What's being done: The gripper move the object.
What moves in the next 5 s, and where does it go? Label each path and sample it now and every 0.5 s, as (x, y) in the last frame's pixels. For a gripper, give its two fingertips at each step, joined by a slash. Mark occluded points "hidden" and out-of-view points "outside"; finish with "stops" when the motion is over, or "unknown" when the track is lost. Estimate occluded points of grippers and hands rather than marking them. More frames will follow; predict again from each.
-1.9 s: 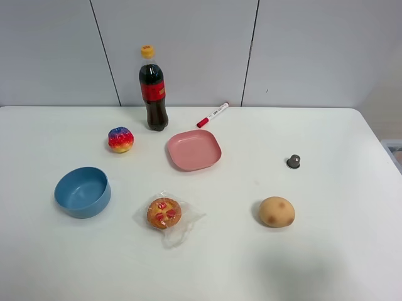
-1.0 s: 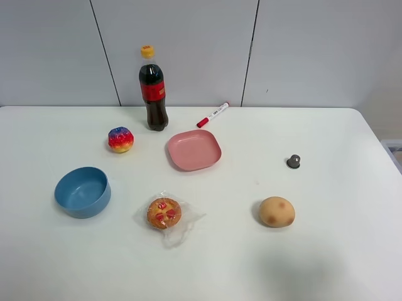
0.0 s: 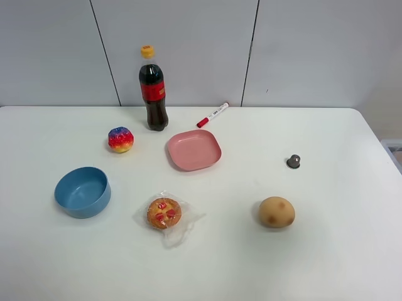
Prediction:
small dark coffee capsule: (293, 162) (293, 162) (293, 162) (293, 162) (293, 162) (293, 162) (293, 162) (293, 162) (293, 162) (293, 162) (300, 154)
black robot gripper: outside outside (346, 119)/(401, 108) (315, 136)/(363, 126) (284, 153)/(324, 145) (277, 163)/(314, 155) (277, 165)/(313, 159) (277, 167)/(312, 161) (283, 167)/(307, 163) (288, 165)/(302, 164) (295, 157)/(308, 156)

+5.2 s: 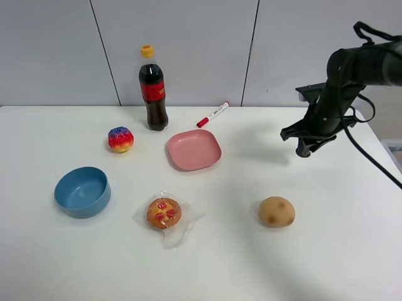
small dark coffee capsule: (303, 150) (269, 137) (215, 131) (195, 129) (191, 129) (194, 145) (193, 151) stops
black robot gripper: (298, 154)/(312, 152) (264, 141)/(279, 139) (211, 135)/(225, 135) (190, 132)/(204, 131) (186, 131)/(199, 127) (189, 148)/(201, 144) (186, 157)/(204, 146) (182, 158)/(211, 139) (189, 134)/(223, 112) (206, 88)/(248, 66) (263, 46)/(313, 26)

